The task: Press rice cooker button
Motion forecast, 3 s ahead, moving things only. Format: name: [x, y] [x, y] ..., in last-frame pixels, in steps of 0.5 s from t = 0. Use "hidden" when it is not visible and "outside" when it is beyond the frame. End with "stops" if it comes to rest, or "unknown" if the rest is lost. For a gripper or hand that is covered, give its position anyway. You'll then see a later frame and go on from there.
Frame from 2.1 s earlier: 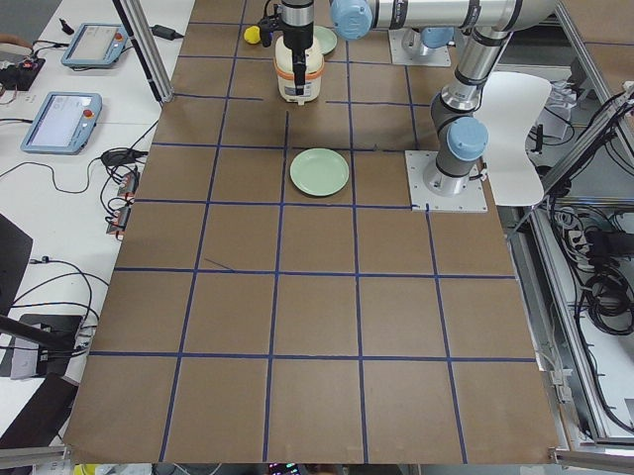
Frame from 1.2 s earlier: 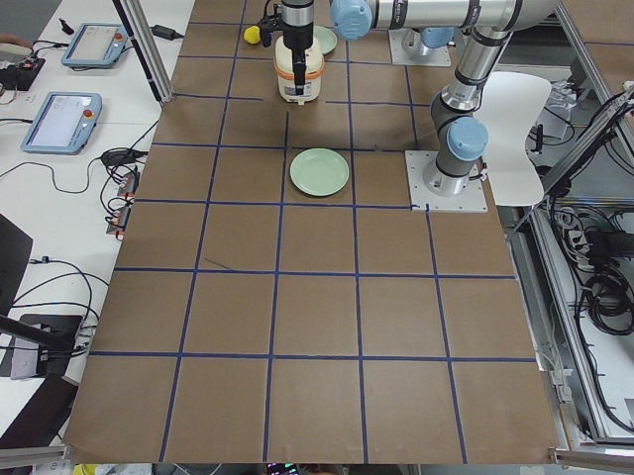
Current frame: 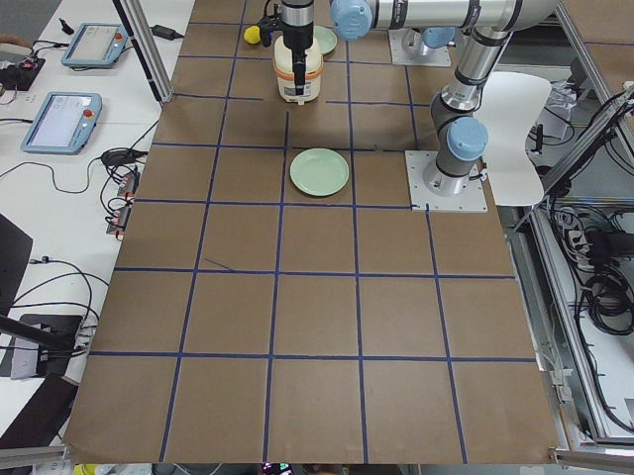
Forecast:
white rice cooker lid: [299, 52] [299, 46] [298, 40] stops

